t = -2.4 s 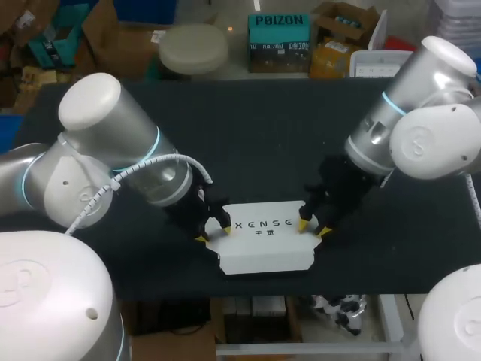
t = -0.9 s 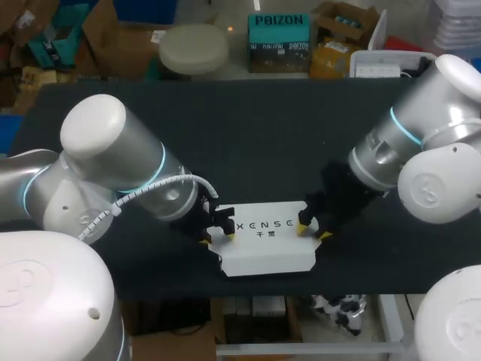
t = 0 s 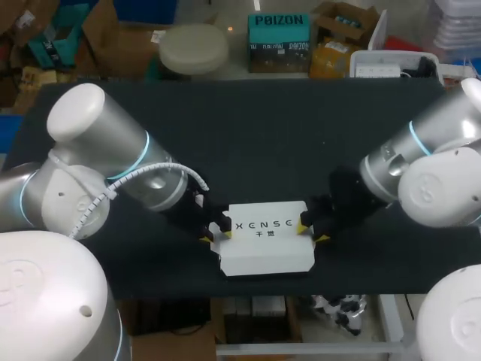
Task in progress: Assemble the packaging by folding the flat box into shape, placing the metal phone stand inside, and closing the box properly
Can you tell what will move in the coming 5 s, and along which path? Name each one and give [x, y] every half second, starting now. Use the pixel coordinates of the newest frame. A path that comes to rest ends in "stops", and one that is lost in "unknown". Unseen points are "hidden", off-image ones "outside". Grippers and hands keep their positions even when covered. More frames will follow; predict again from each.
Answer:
white cardboard box: [265, 237] [265, 238] [265, 237] [265, 237] [265, 236] [265, 234] [265, 232] [264, 230] [263, 228] [263, 226] [262, 224]
robot's left gripper: [217, 233] [219, 235] [219, 236] [221, 236] [221, 235] [220, 232] [220, 229] [219, 226] [218, 224] [217, 222] [217, 218]
robot's right gripper: [311, 233] [310, 232] [308, 229] [308, 229] [307, 228] [306, 226] [306, 225] [306, 222] [304, 219] [304, 217] [303, 215]

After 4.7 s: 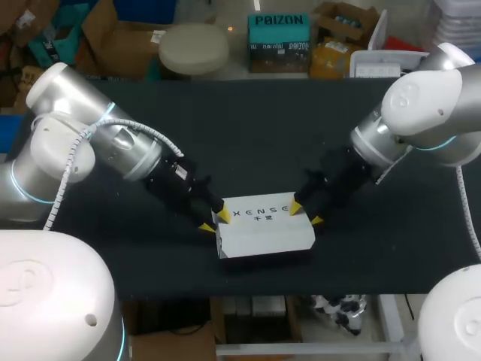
robot's left gripper: [217, 221] [216, 217] [214, 214] [213, 212] stops

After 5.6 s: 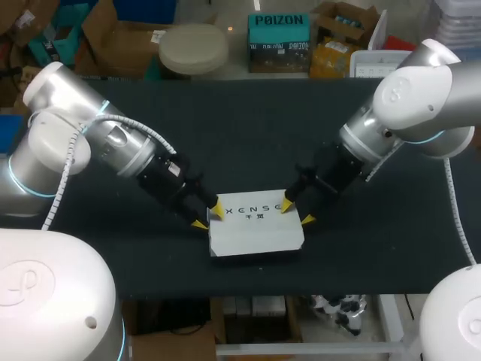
robot's left gripper: [211, 217] [211, 220] [212, 222] [212, 223] [210, 224] [208, 226] [208, 224] [208, 226] [209, 226] stops

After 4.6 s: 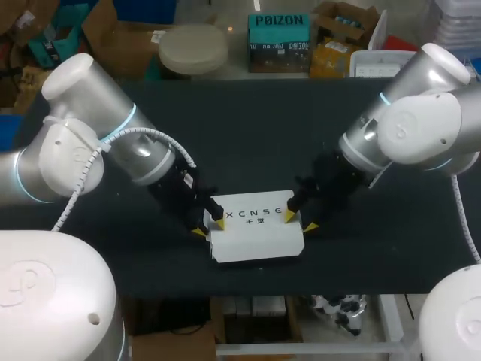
robot's left gripper: [211, 226] [213, 227] [214, 224] [213, 224] [214, 223] [215, 220] [214, 220] [215, 218] [214, 216] stops
robot's right gripper: [299, 223] [298, 222] [298, 219] [298, 217] [298, 216] [298, 215] [298, 213] [298, 212] [297, 211] [296, 208] [295, 205]

